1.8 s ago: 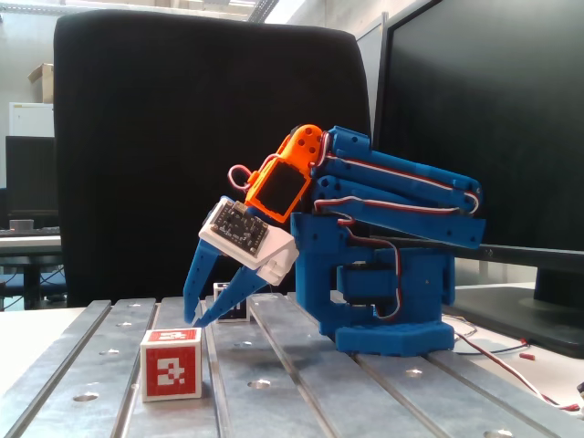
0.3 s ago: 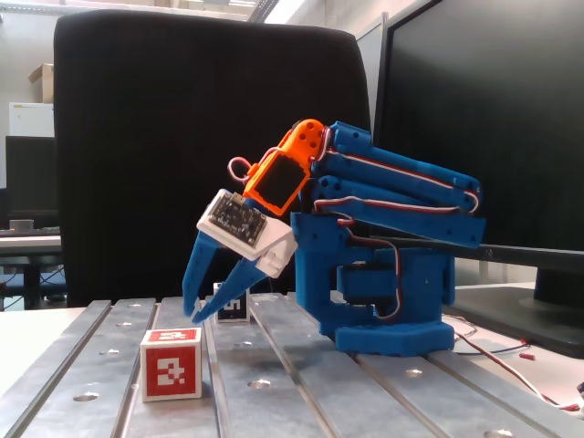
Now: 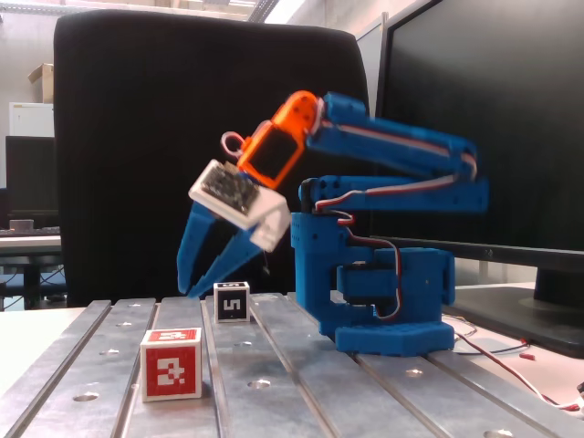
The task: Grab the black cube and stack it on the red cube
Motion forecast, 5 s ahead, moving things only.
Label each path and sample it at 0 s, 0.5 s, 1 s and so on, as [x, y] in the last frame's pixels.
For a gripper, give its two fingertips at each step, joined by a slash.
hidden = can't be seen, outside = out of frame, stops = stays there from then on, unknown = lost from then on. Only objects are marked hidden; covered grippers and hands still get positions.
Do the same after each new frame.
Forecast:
gripper: [184, 292]/[184, 292] [144, 244]/[144, 244] [155, 242]/[155, 242] [187, 244]/[187, 244] [217, 260]/[217, 260] [221, 264]/[219, 260] [238, 283]/[237, 280] [233, 286]/[234, 282] [219, 286]/[219, 281] [227, 294]/[224, 289] [232, 307]/[228, 302]

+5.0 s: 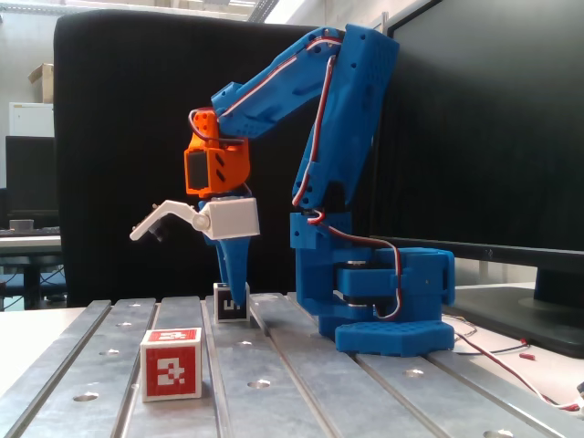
black cube with white markers: [232, 302] [232, 302] [232, 302] [231, 303] [231, 303] [231, 303] [231, 303] [225, 292] [212, 272] [191, 252] [179, 250]
gripper: [232, 307]/[228, 302] [233, 319]/[229, 312] [235, 319]/[231, 313] [234, 318]/[231, 313] [234, 318]/[231, 313] [234, 318]/[231, 313] [233, 318]/[230, 314] [234, 318]/[231, 314] [209, 280]/[204, 277] [191, 268]/[187, 266] [178, 264]/[175, 261]

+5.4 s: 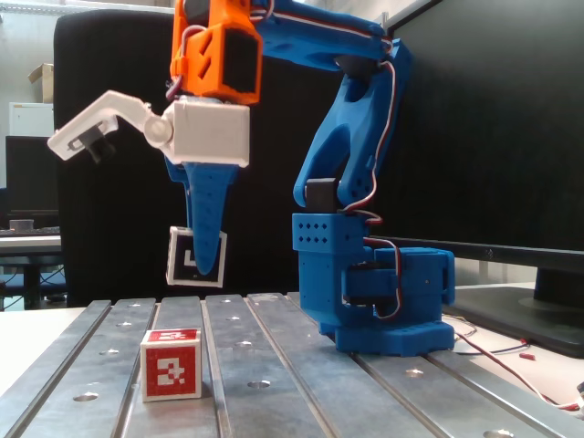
black cube with white markers: [196, 257] [188, 279] [179, 290] [170, 294] [168, 299] [169, 308] stops
gripper: [192, 274]/[190, 272] [193, 308]/[191, 302] [173, 315]/[173, 309] [166, 314]/[168, 308] [162, 326]/[164, 320] [168, 330]/[170, 323] [174, 331]/[175, 324] [176, 331]/[177, 323] [180, 331]/[182, 318] stops

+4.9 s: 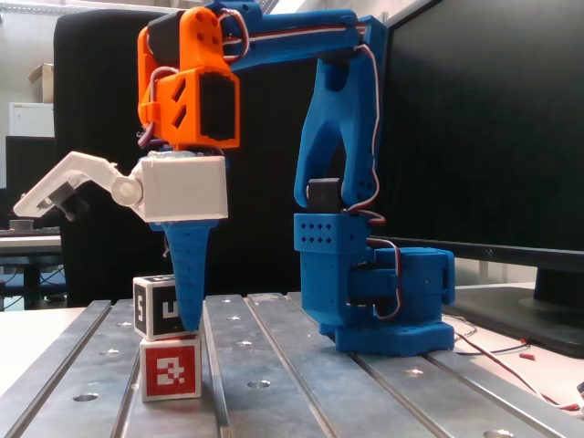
gripper: [183, 331]/[183, 318] [166, 320]/[168, 310] [159, 301]/[163, 294] [161, 292]/[164, 285] [158, 253]/[159, 251] [122, 219]/[105, 218] [117, 235]/[62, 229] [105, 238]/[103, 238] [118, 241]/[118, 240] [137, 242]/[136, 241] [143, 245]/[143, 244]

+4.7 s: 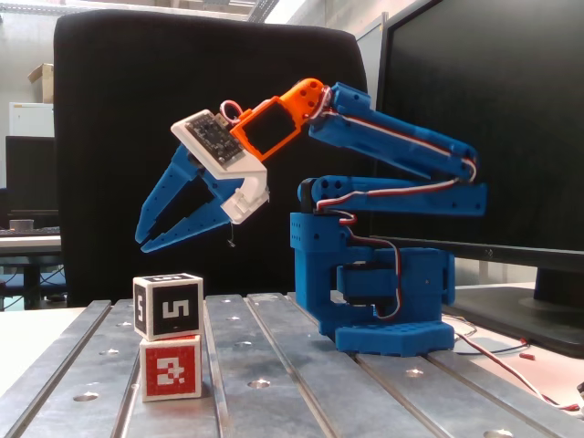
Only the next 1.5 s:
gripper: [140, 243]/[139, 242] [143, 246]/[142, 245] [158, 303]/[157, 303] [175, 317]/[174, 316]

